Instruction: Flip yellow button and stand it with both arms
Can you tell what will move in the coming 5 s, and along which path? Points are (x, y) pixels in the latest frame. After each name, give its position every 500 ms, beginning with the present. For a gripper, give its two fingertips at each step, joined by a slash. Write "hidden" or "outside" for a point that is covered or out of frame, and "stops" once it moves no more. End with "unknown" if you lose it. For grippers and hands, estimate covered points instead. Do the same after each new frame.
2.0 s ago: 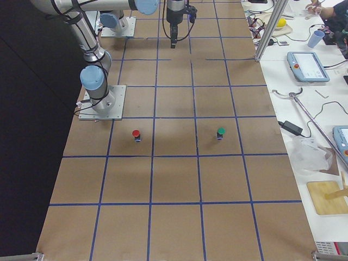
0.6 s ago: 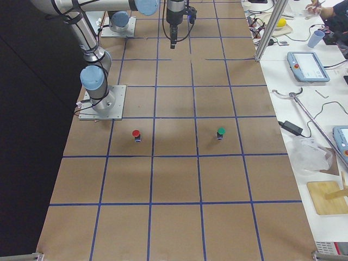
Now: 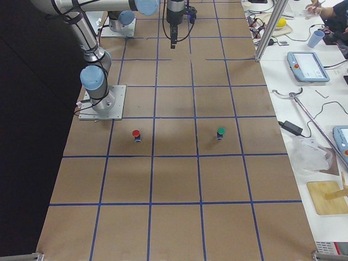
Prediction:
robot's left gripper: outside/(172, 4) (181, 2)/(174, 6) (182, 4)/(175, 8) (180, 7)/(173, 9) (178, 8)/(173, 10) (179, 7)/(174, 9) (179, 7)/(175, 9) (182, 8)/(179, 9) (187, 15)/(184, 15) (193, 15)/(191, 12) (191, 13)/(191, 9)
robot's right gripper: (172, 38)/(173, 49) (173, 38)/(173, 48) (173, 38)/(174, 49) (173, 38)/(173, 48) (173, 38)/(173, 48) (173, 37)/(174, 48) (174, 37)/(174, 48) (174, 37)/(174, 48) (177, 33)/(174, 44) (184, 24)/(175, 36) (194, 17)/(182, 28)

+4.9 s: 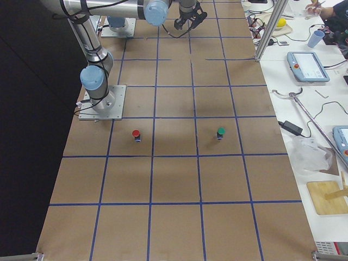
yellow push button: hidden hidden hidden hidden (190, 11) (189, 12) (189, 16) (190, 23) (191, 30) (191, 46) (192, 69)
robot's left gripper: (192, 13)/(191, 9) (187, 14)/(186, 9) (187, 12)/(186, 7) (189, 10)/(188, 4) (189, 9)/(188, 4) (189, 10)/(188, 4) (189, 9)/(187, 3) (188, 12)/outside (191, 8)/outside (189, 1)/outside outside
robot's right gripper: (193, 18)/(181, 29) (197, 11)/(185, 22) (199, 8)/(187, 19) (197, 10)/(184, 20) (194, 8)/(181, 18) (192, 10)/(183, 16) (191, 10)/(185, 14) (191, 10)/(185, 15) (193, 22)/(188, 27) (190, 45)/(188, 50) (193, 68)/(192, 73)

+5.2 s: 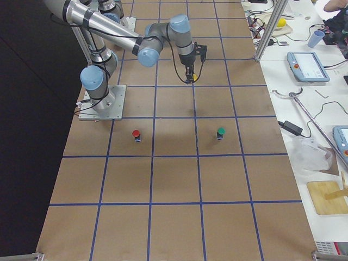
yellow push button: (192, 79) (191, 92) (189, 105) (187, 118) (186, 123) (184, 127) (183, 131) stops
robot's right gripper: (193, 77)/(192, 82) (191, 91)/(190, 96) (187, 104)/(186, 109) (189, 116)/(187, 120) (188, 122)/(186, 126) (186, 126)/(183, 129) (185, 129)/(182, 132) (185, 130)/(182, 133) (185, 128)/(180, 133) (187, 124)/(180, 131) (187, 116)/(181, 123)

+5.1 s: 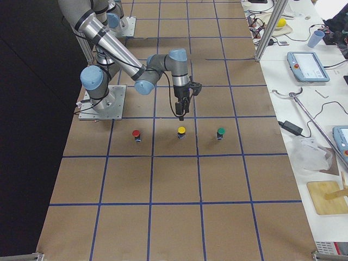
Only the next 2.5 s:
robot's right gripper: (187, 113)/(182, 121) (185, 89)/(180, 99) (183, 55)/(182, 67) (179, 36)/(179, 47) (175, 43)/(176, 54) (176, 44)/(177, 54)

